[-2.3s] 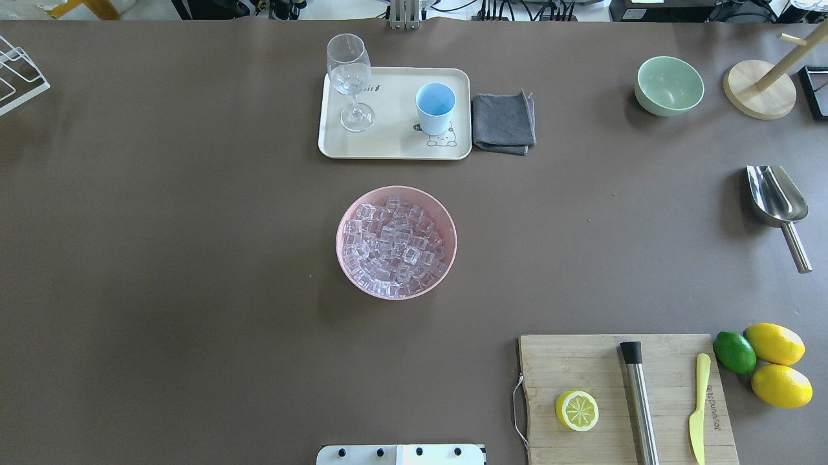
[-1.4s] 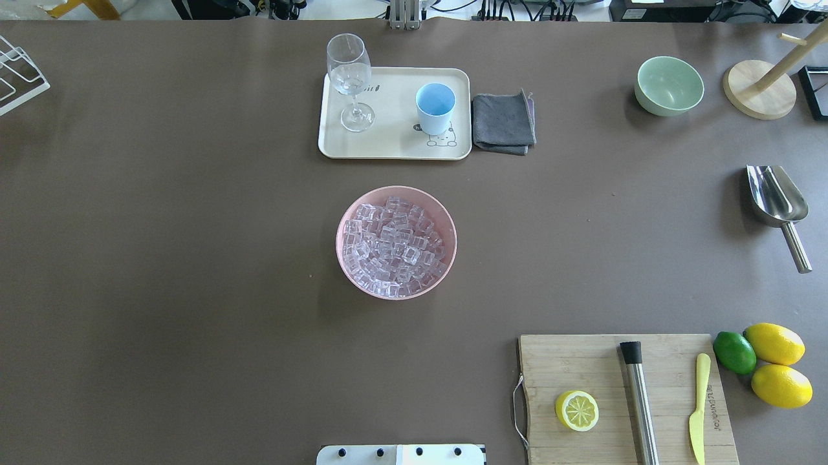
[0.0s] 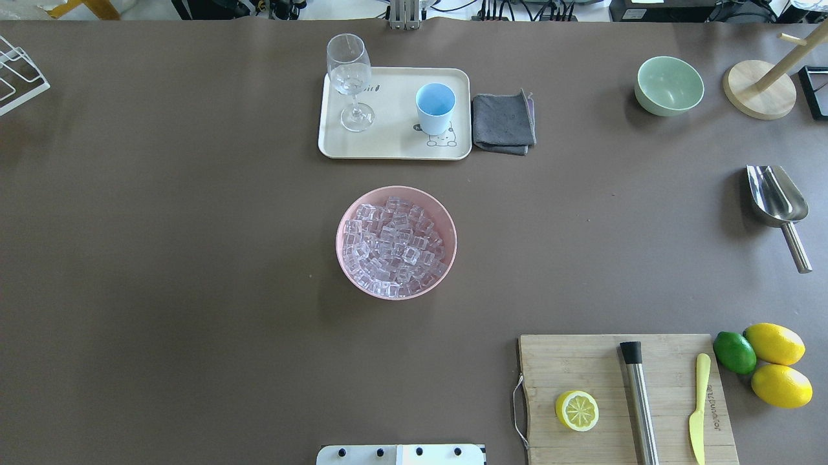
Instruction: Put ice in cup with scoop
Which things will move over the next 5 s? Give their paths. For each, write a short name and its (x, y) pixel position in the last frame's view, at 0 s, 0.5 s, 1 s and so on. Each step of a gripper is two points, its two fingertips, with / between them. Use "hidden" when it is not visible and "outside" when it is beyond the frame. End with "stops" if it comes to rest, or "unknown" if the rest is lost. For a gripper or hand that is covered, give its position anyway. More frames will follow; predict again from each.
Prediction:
metal scoop: (779, 207) (779, 207) (779, 207) (779, 207) (779, 207) (779, 207) (779, 207) (779, 207) (782, 207) (775, 204) (752, 189)
robot's left gripper: outside (9, 159)/(41, 186) (118, 182)/(135, 218) (193, 204)/(201, 245) (253, 226)/(255, 271) (294, 246)/(294, 293) (315, 259)/(315, 306) (320, 256)/(321, 303) (330, 243)/(331, 289) (333, 236)/(335, 282) (334, 234)/(336, 280)
robot's right gripper: outside outside (816, 239)/outside (793, 240)/outside (777, 244)/(822, 250) (768, 246)/(807, 251) (769, 249)/(801, 254) (777, 258)/(805, 262) (782, 260)/(794, 261) (778, 259)/(789, 260) (774, 248)/(785, 245)

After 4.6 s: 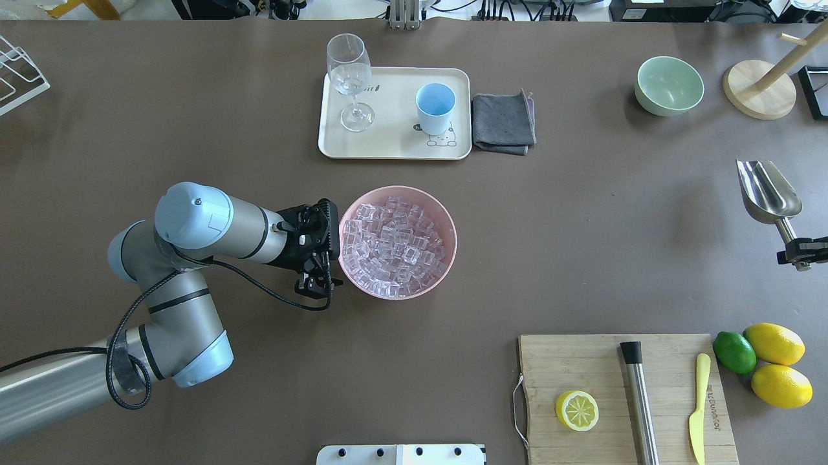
metal scoop: (772, 203) (747, 186) (716, 167) (669, 165) (598, 188) (535, 195) (487, 187) (456, 189) (452, 203) (454, 222) (458, 237)
robot's right gripper: (777, 259)/(788, 259) (771, 244)/(781, 241) (766, 221)/(774, 213) (739, 196)/(743, 184) (666, 209)/(666, 195) (617, 193)/(616, 179) (553, 173)/(551, 159) (512, 175)/(511, 163) (505, 195)/(503, 182) (504, 222)/(502, 209) (511, 223)/(508, 211)

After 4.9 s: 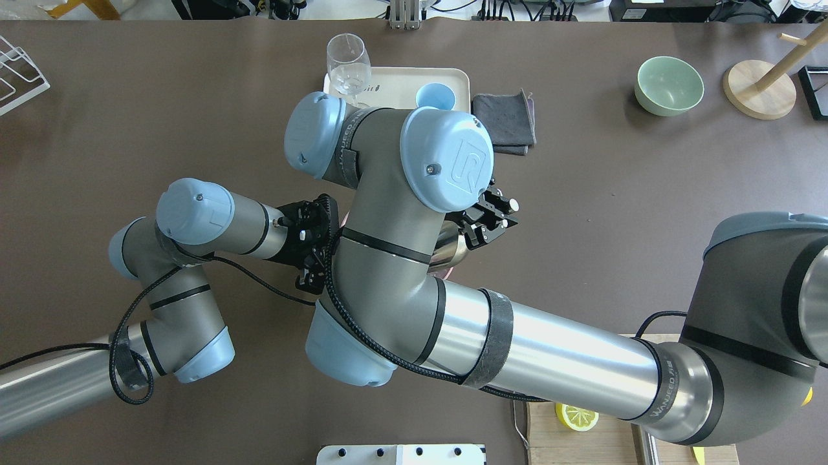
metal scoop: (455, 236) (467, 238) (465, 236) (455, 232) (445, 231) (438, 229) (438, 231) (437, 232) (437, 232) (434, 232) (427, 229)
clear ice cube: hidden hidden hidden hidden hidden hidden (349, 261) (349, 260) (347, 260) (342, 268) (357, 316)
robot's right gripper: (511, 223)/(509, 211) (525, 222)/(522, 209) (533, 220)/(530, 207) (514, 215)/(511, 202) (502, 213)/(501, 200) (492, 213)/(491, 200) (504, 219)/(503, 206) (503, 220)/(501, 207) (494, 220)/(493, 207) (492, 226)/(491, 214) (487, 229)/(487, 217)

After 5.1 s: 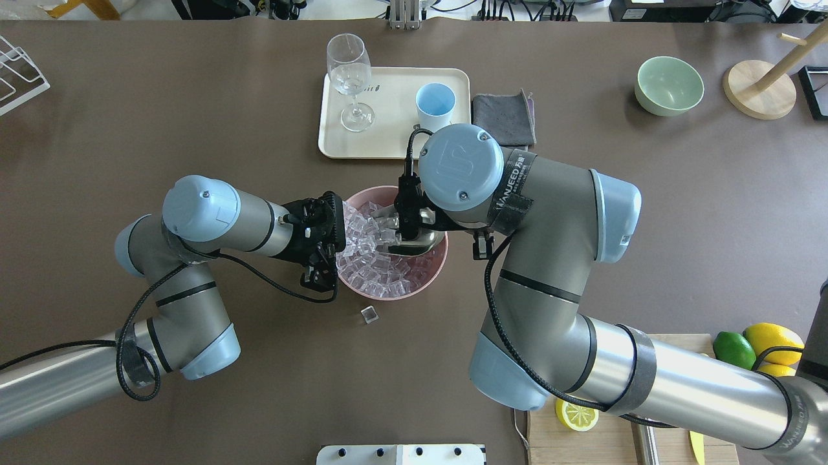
metal scoop: (426, 229) (422, 224) (416, 218) (411, 217) (415, 212) (438, 182) (470, 142) (483, 119) (489, 100) (487, 93) (484, 95)
clear ice cube: (353, 213) (355, 214) (356, 212) (356, 208) (354, 210) (350, 203) (344, 191) stops
robot's left gripper: (337, 230)/(340, 275) (337, 230)/(340, 275) (339, 226)/(342, 271) (339, 226)/(342, 271) (339, 226)/(342, 271) (338, 225)/(342, 271) (332, 221)/(336, 266) (328, 218)/(331, 263) (320, 217)/(324, 263) (288, 211)/(293, 258) (246, 196)/(255, 242)
robot's right gripper: (485, 230)/(484, 218) (486, 228)/(486, 216) (482, 228)/(483, 216) (473, 230)/(474, 218) (480, 231)/(481, 219) (500, 218)/(502, 206) (530, 187)/(535, 176) (552, 164)/(559, 155) (546, 146)/(553, 137) (541, 134)/(548, 125) (542, 126)/(548, 116)

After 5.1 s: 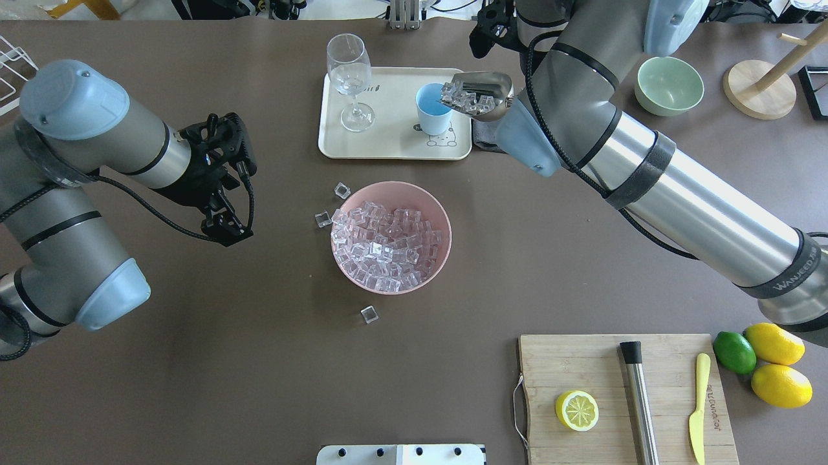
metal scoop: (484, 96) (480, 95) (481, 94) (483, 92) (530, 94) (655, 100) (737, 130) (777, 153) (766, 184) (762, 193) (758, 199)
robot's left gripper: (232, 187)/(243, 232) (154, 180)/(171, 220) (10, 148)/(45, 174) outside outside outside outside outside stops
robot's right gripper: (544, 125)/(550, 115) (545, 118)/(550, 108) (549, 113)/(554, 102) (554, 107)/(558, 96) (593, 116)/(599, 105) (702, 156)/(713, 149) (776, 207)/(788, 205) (785, 229)/(797, 229) (771, 244)/(782, 244) (765, 254)/(776, 254) (765, 257)/(776, 257)

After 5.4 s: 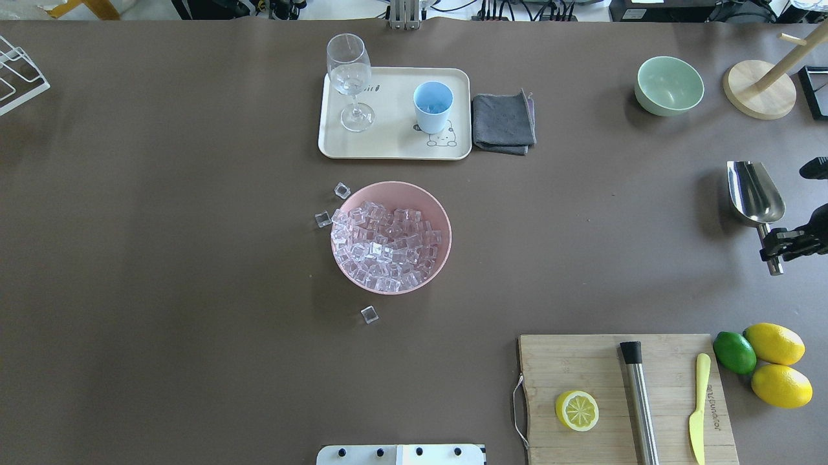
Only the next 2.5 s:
robot's right gripper: (762, 257)/(776, 256) (762, 251)/(806, 249) outside outside outside outside

